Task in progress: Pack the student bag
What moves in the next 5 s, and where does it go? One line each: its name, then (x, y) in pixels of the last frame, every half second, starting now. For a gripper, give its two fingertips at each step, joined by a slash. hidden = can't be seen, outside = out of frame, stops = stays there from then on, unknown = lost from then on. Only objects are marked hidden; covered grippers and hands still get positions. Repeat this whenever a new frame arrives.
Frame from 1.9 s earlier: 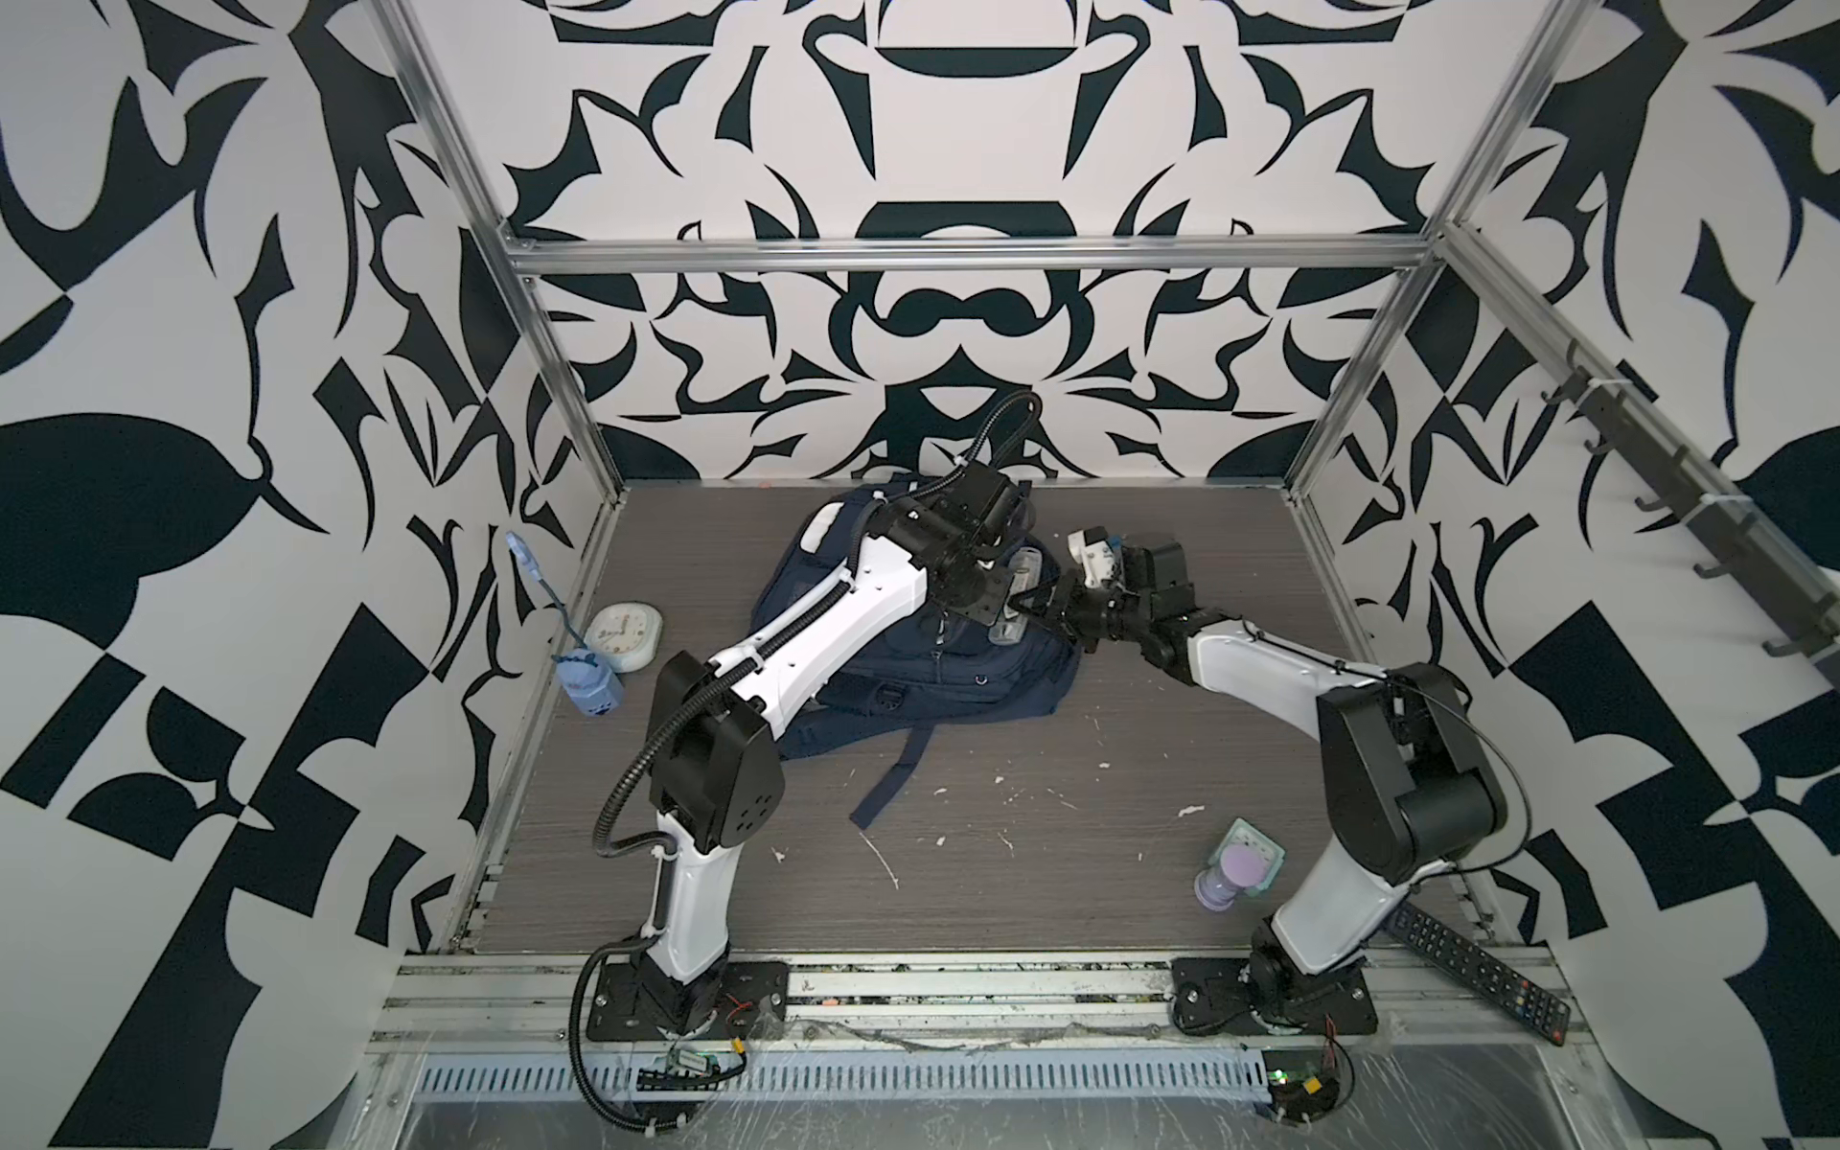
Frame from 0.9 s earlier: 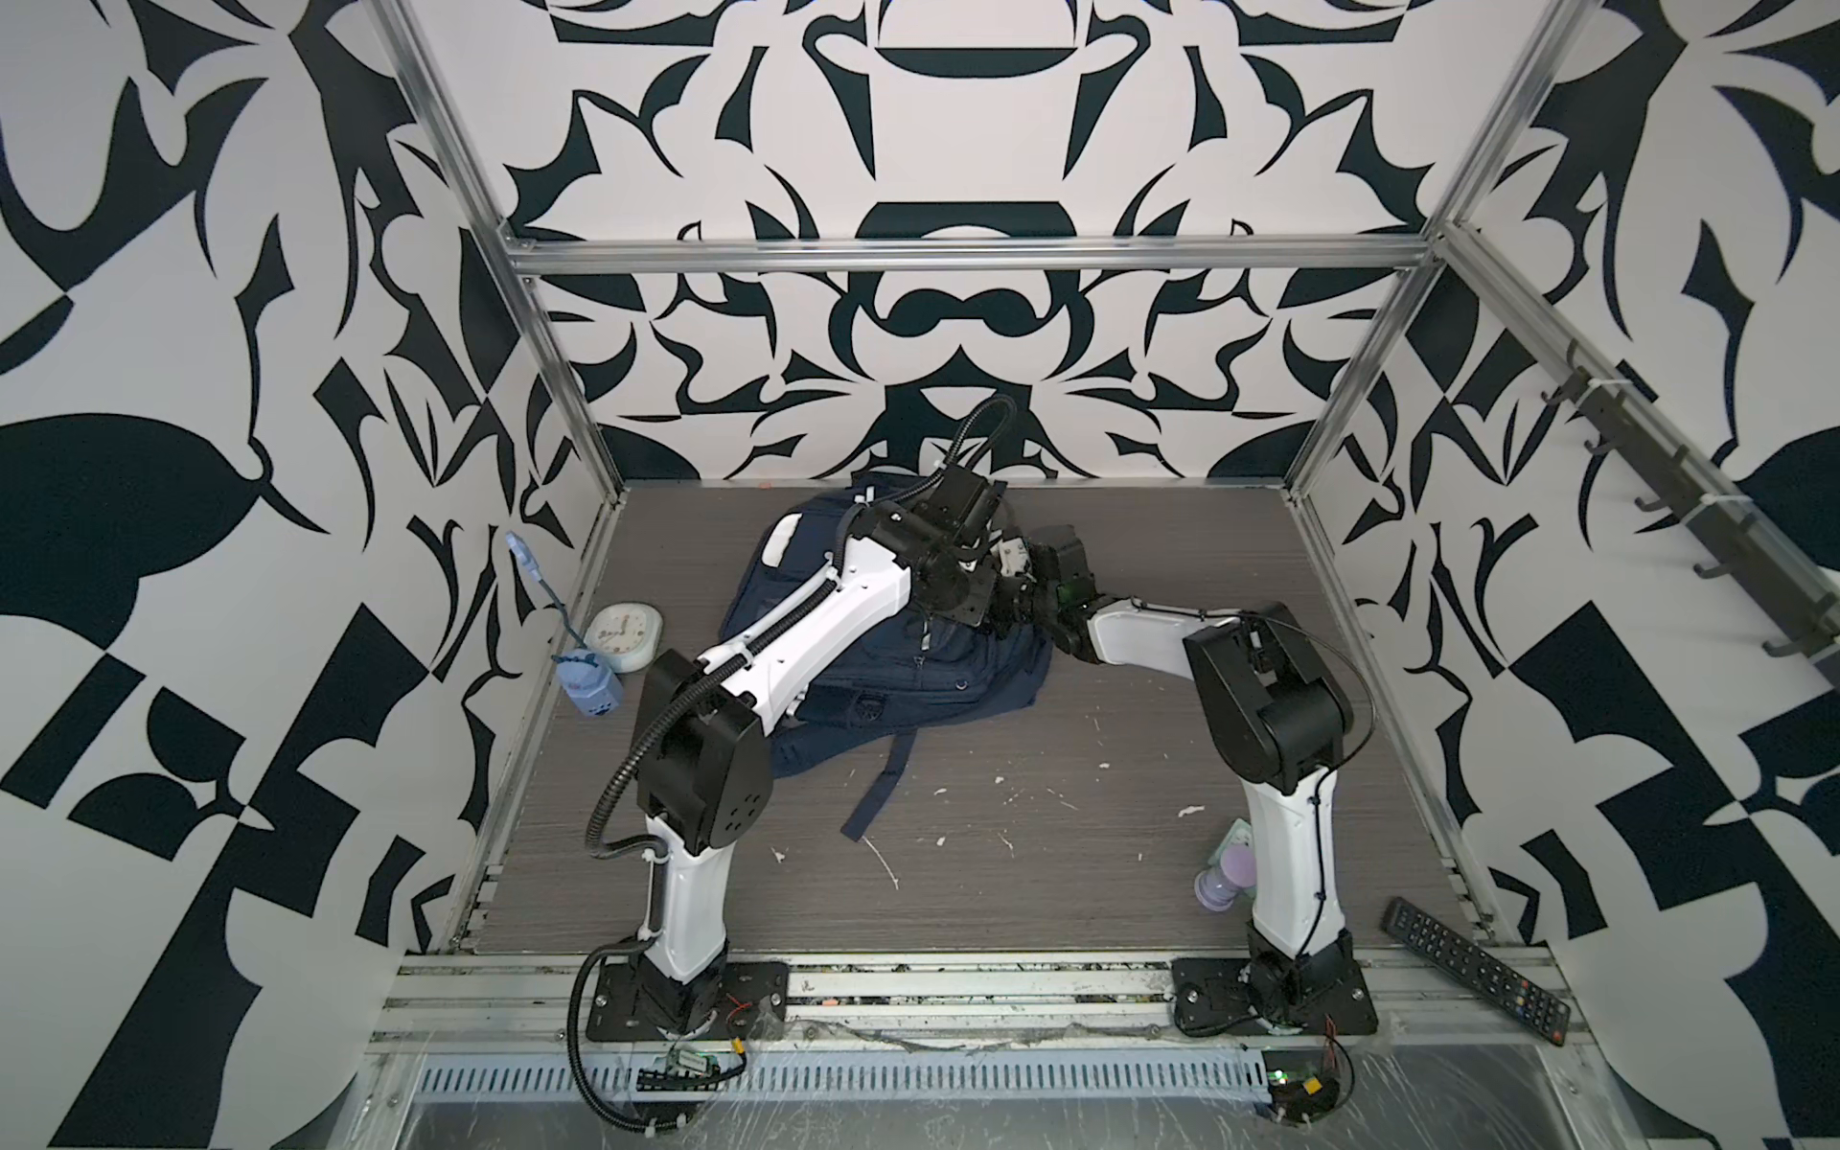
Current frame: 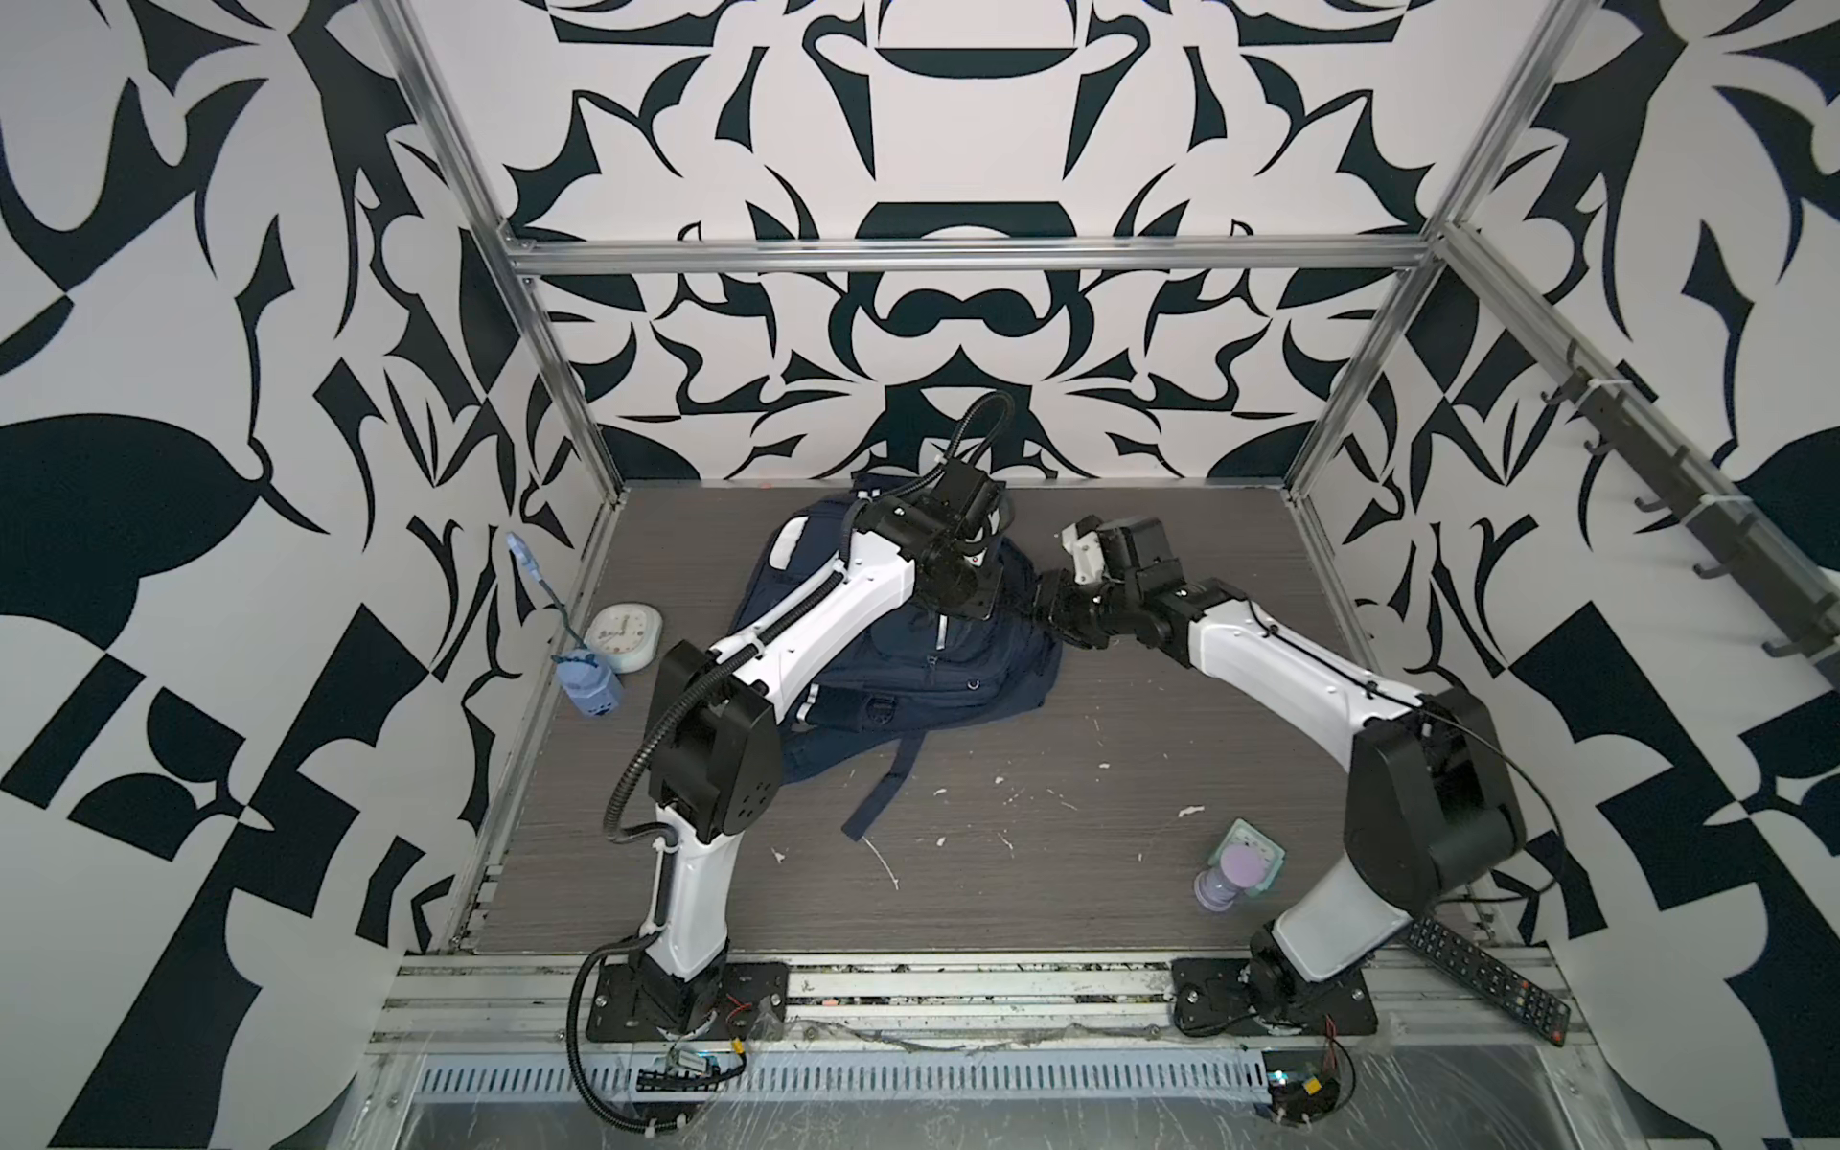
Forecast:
navy blue backpack: (897, 624) (911, 617) (913, 617) (913, 618) (916, 618) (917, 618) (919, 616) (924, 617) (930, 617) (936, 616) (960, 623)
left gripper: (969, 615)/(983, 612) (1007, 630)/(1022, 624) (971, 641)/(982, 627) (935, 650)/(944, 631) (930, 657)/(941, 642) (917, 663)/(929, 651) (914, 662)/(926, 650) (899, 657)/(910, 644) (887, 648)/(897, 634) (879, 635)/(888, 622) (874, 596)/(883, 584)
right gripper: (1032, 618)/(1032, 592) (1049, 673)/(1049, 652) (1028, 689)/(1028, 669) (1002, 691)/(1002, 672) (984, 688)/(984, 670) (964, 694)/(962, 677) (965, 696)/(962, 678) (958, 707)/(955, 690) (962, 715)/(959, 697) (975, 717)/(973, 700) (943, 733)/(940, 715)

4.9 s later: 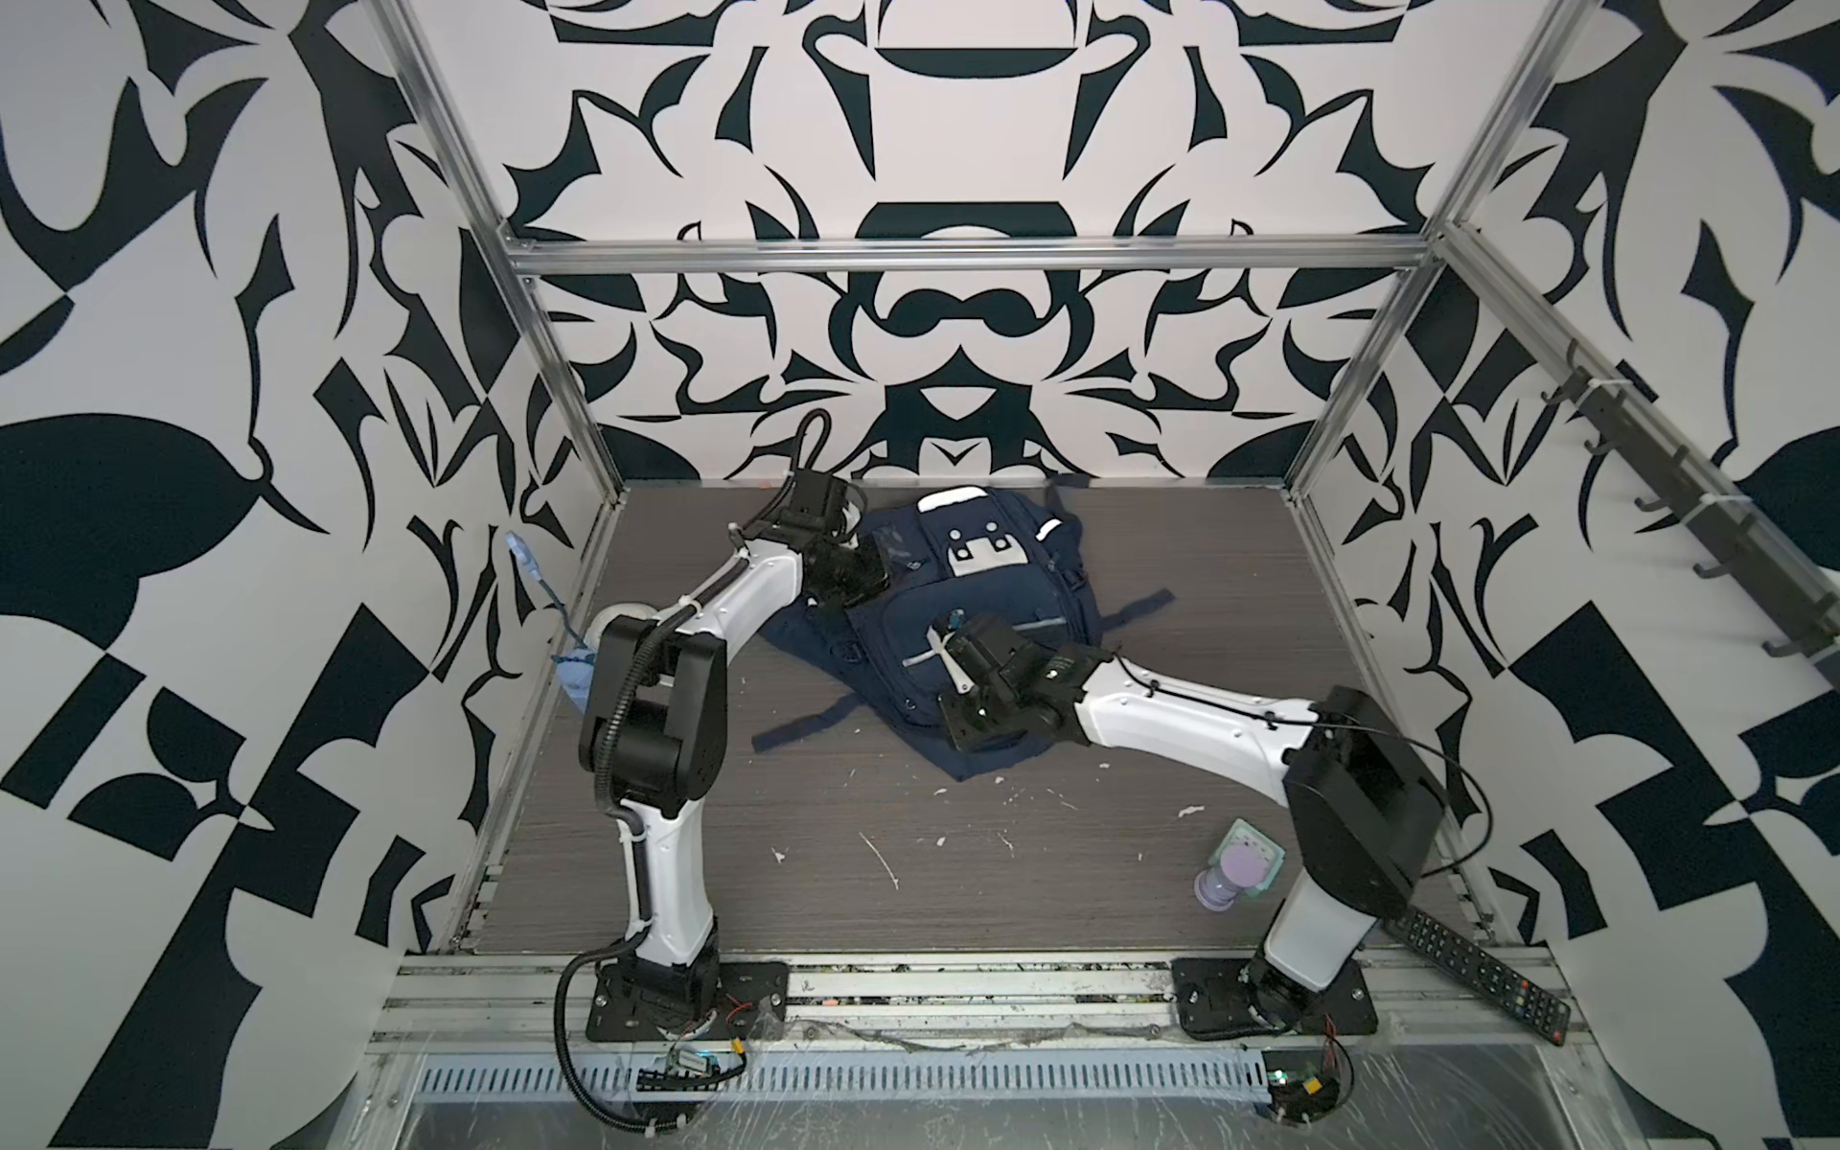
navy blue backpack: (957, 618) (980, 653) (980, 653) (972, 645) (962, 636) (960, 629) (961, 624) (962, 622) (959, 617) (950, 610) (946, 595)
left gripper: (877, 589)/(886, 578) (857, 638)/(863, 624) (875, 679)/(883, 665) (875, 681)/(882, 666) (867, 671)/(873, 656) (854, 637)/(858, 623) (858, 638)/(863, 623) (883, 683)/(891, 668) (883, 677)/(891, 663) (894, 681)/(903, 667) (917, 667)/(926, 653)
right gripper: (949, 730)/(946, 713) (909, 747)/(903, 730) (918, 741)/(912, 723) (985, 729)/(981, 712) (1048, 718)/(1045, 701) (1000, 727)/(995, 710) (960, 736)/(955, 719) (970, 727)/(965, 710) (1008, 695)/(1005, 678) (1023, 661)/(1020, 646) (1035, 629)/(1034, 614)

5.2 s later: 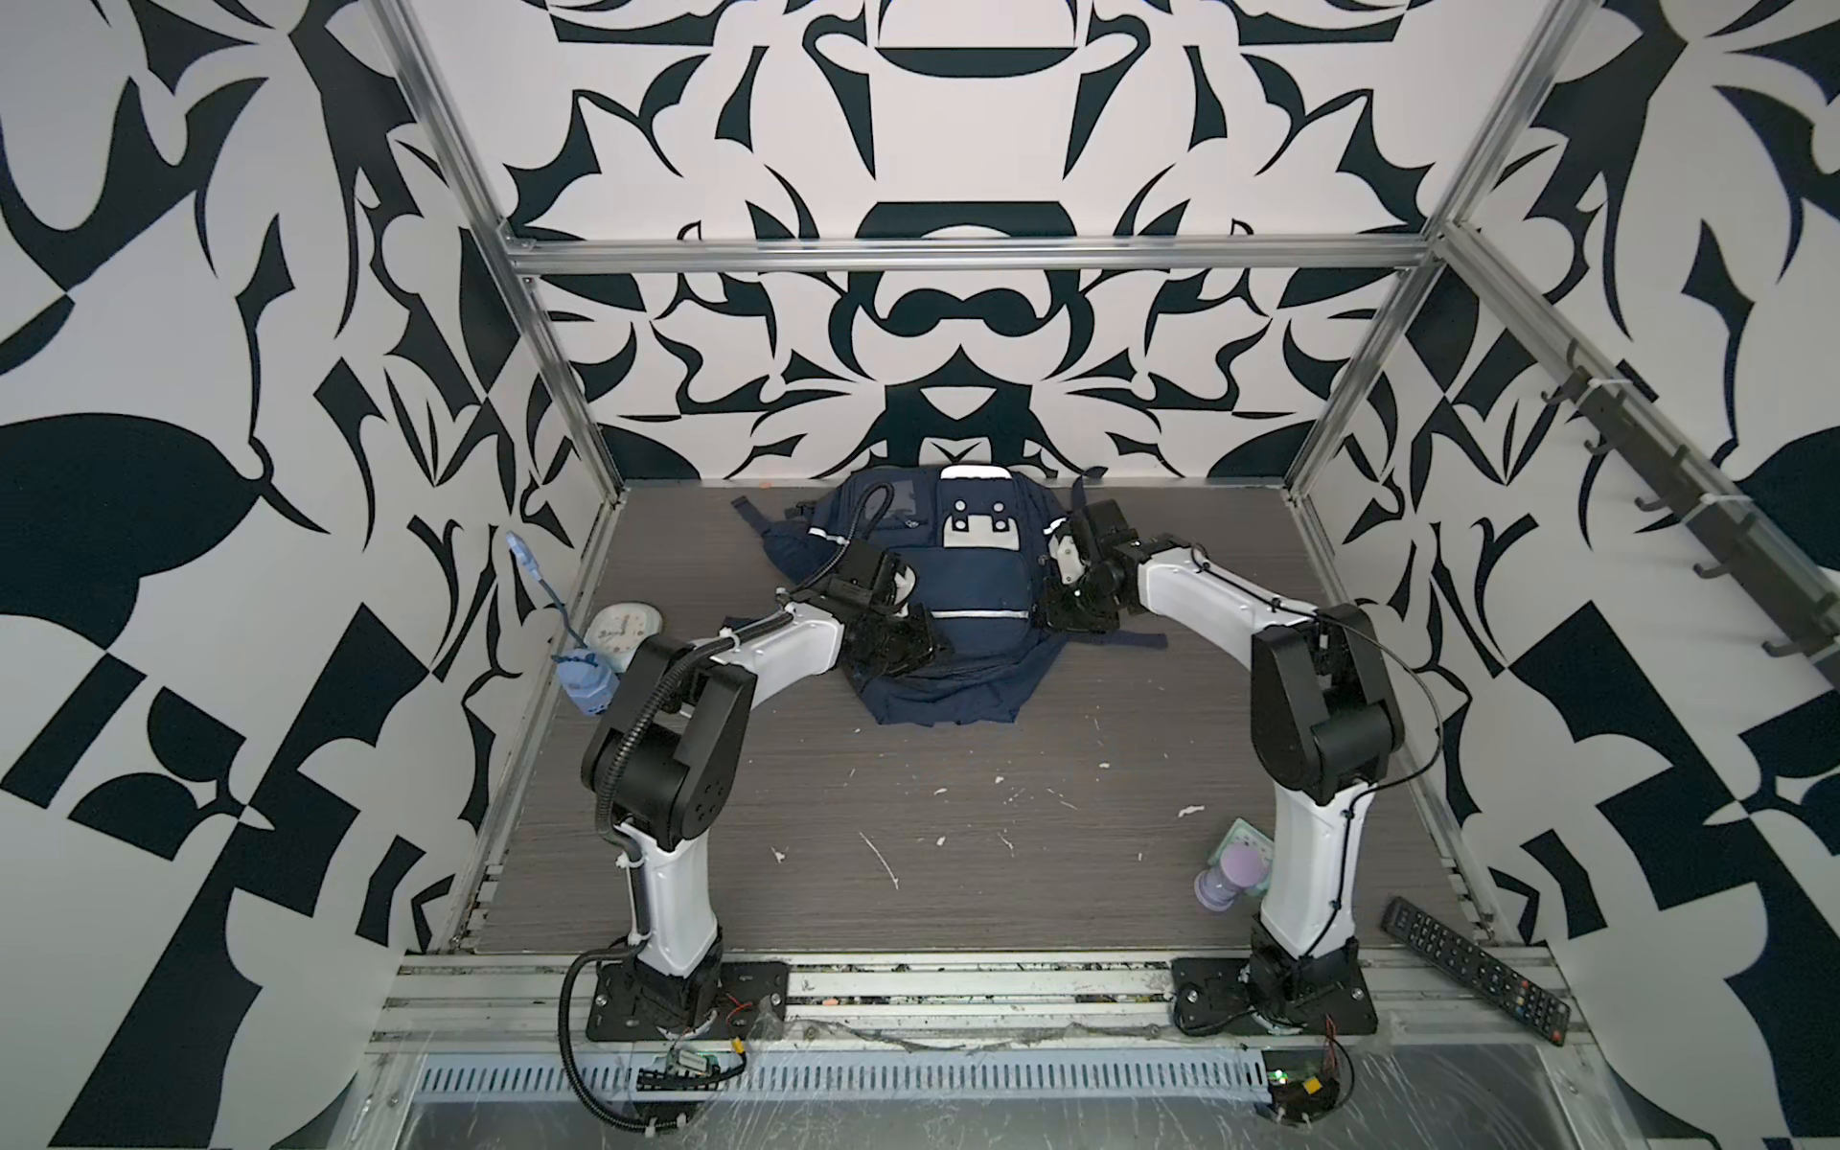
left gripper: (926, 658)/(934, 644) (900, 669)/(906, 647) (875, 680)/(877, 651) (844, 689)/(844, 657) (807, 704)/(807, 661) (779, 712)/(776, 664) stops
right gripper: (1041, 618)/(1041, 604) (1081, 652)/(1082, 626) (1120, 687)/(1123, 648) (1146, 716)/(1151, 668) (1142, 712)/(1146, 661) (1134, 710)/(1135, 656) (1152, 710)/(1155, 658) (1165, 712)/(1170, 663) (1152, 712)/(1155, 663) stops

